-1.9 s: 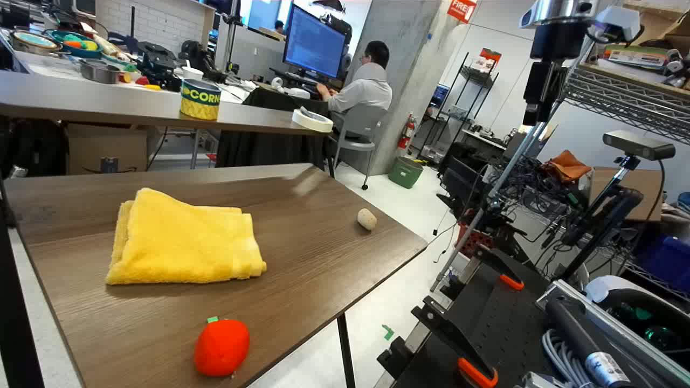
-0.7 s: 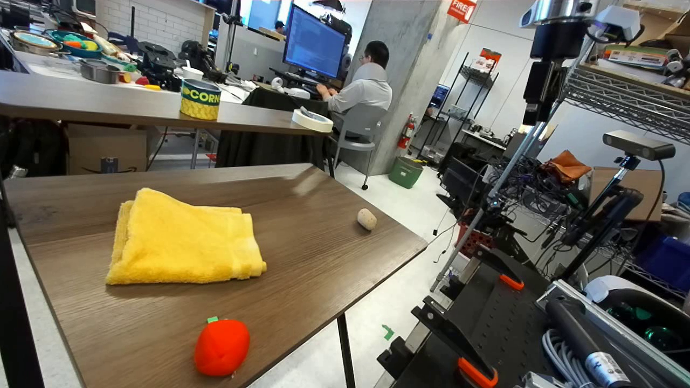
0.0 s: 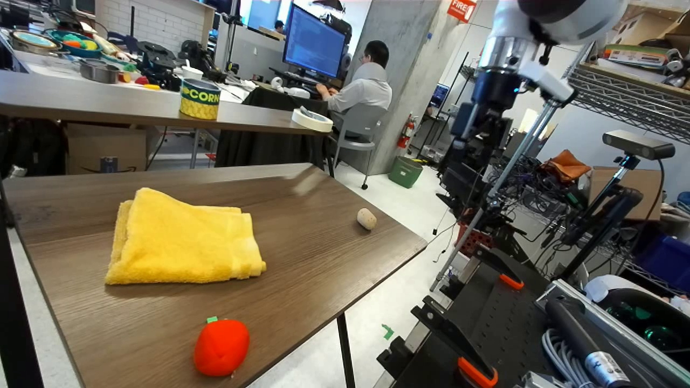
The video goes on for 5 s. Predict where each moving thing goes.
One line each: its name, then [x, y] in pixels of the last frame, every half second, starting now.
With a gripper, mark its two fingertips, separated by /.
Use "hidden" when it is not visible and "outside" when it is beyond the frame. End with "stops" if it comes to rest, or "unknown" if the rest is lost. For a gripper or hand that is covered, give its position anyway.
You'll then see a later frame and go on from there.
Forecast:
small beige potato toy: [367, 219] [367, 219] [367, 219] [367, 219] [367, 219] [367, 219] [367, 219] [370, 219] [375, 212] [354, 174] [328, 168]
gripper: [482, 166]/[459, 163] [437, 191]/[410, 187] [428, 209]/[399, 207] [393, 205]/[363, 202] [393, 208]/[362, 206] [396, 214]/[364, 213] [386, 221]/[355, 221] [372, 225]/[348, 225] [390, 220]/[383, 221] [363, 179]/[358, 177] [328, 171]/[323, 169]

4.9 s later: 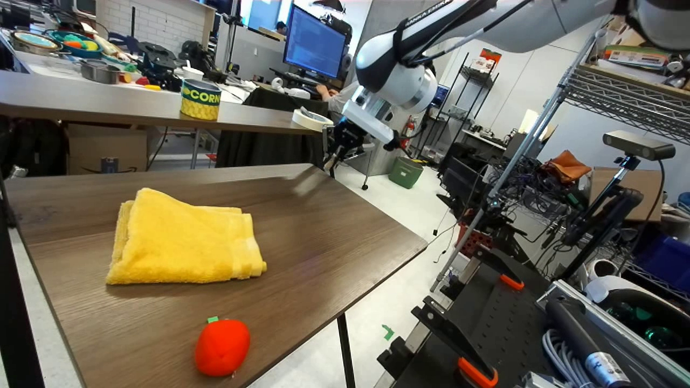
small beige potato toy: [329, 166] [322, 178] [322, 179] [322, 179] [322, 179] [322, 179] [322, 179] [322, 179] [322, 179] hidden hidden
folded yellow towel: [183, 241] [183, 241] [183, 241] [183, 241] [183, 241] [175, 244] [163, 248] [151, 252] [118, 271] [191, 225] [268, 195]
gripper: [330, 170]/[325, 167] [324, 187]/[318, 184] [334, 185]/[311, 176] [319, 186]/[285, 178] [239, 228]/[188, 238] [166, 232]/[86, 261] [208, 209]/[147, 229] [212, 223]/[154, 244] [183, 236]/[115, 264] [236, 221]/[187, 236] [300, 199]/[263, 202]

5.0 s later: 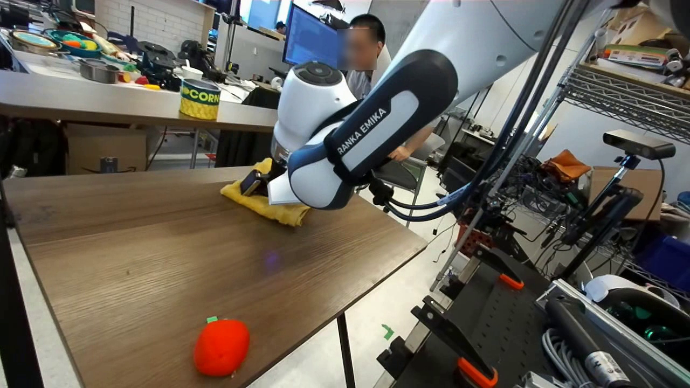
folded yellow towel: [268, 195] [199, 206] [205, 208] [224, 210] [252, 211] [303, 210] [343, 206] [346, 206] [337, 204] [324, 204] [309, 212]
gripper: [300, 199]/[263, 202] [223, 204]/[172, 216] [228, 205]/[177, 217] [284, 204]/[242, 211] [289, 205]/[247, 213] [335, 204]/[298, 210] [372, 204]/[340, 206] [373, 199]/[342, 206] [365, 200]/[334, 208] [342, 201]/[312, 208] [327, 207]/[299, 213]

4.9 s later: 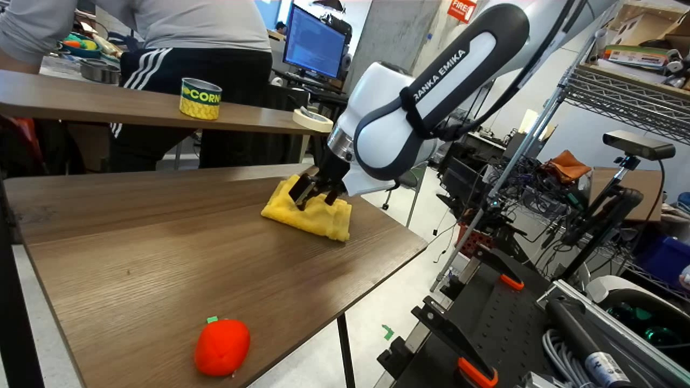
folded yellow towel: [308, 211] [313, 216] [338, 218] [368, 216] [374, 214] [360, 218] [355, 224] [370, 226] [359, 232] [327, 241] [294, 250]
gripper: [326, 204]/[299, 211] [333, 211]/[305, 220] [350, 224]/[323, 232] [396, 215]/[371, 222] [384, 211]/[363, 221] [374, 207]/[356, 223] [339, 225]/[325, 244] [360, 231]/[347, 246] [392, 224]/[375, 237] [366, 220]/[351, 239] [300, 230]/[287, 261]

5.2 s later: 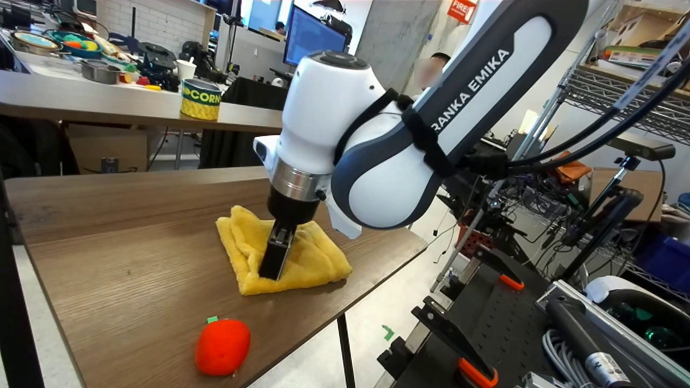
folded yellow towel: [281, 253] [282, 252] [285, 245] [286, 244] [297, 238] [315, 229] [332, 221] [207, 256] [162, 261] [238, 221] [263, 200]
gripper: [282, 236]/[270, 272] [285, 238]/[272, 271] [295, 202]/[281, 225] [282, 207]/[268, 233] [286, 229]/[270, 255] [322, 229]/[304, 248] [333, 221]/[310, 232] [220, 228]/[181, 253] [144, 255]/[85, 299] [252, 195]/[219, 209] [277, 191]/[247, 201]

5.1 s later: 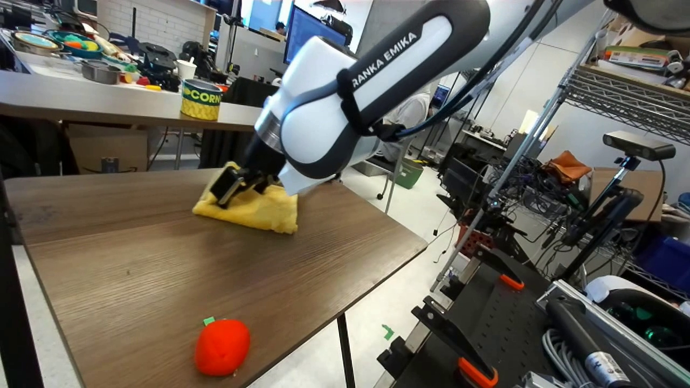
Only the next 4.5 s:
folded yellow towel: [249, 203] [180, 224] [254, 209] [289, 216] [265, 242] [281, 250] [323, 237] [348, 229] [307, 244] [286, 257]
gripper: [254, 195]/[221, 208] [189, 212]/[145, 237] [274, 201]/[246, 218] [293, 211]/[269, 230] [237, 249]/[216, 288] [286, 243]/[267, 271] [346, 226]/[325, 243] [349, 227]/[326, 243] [294, 244]/[274, 273] [308, 233]/[293, 262]

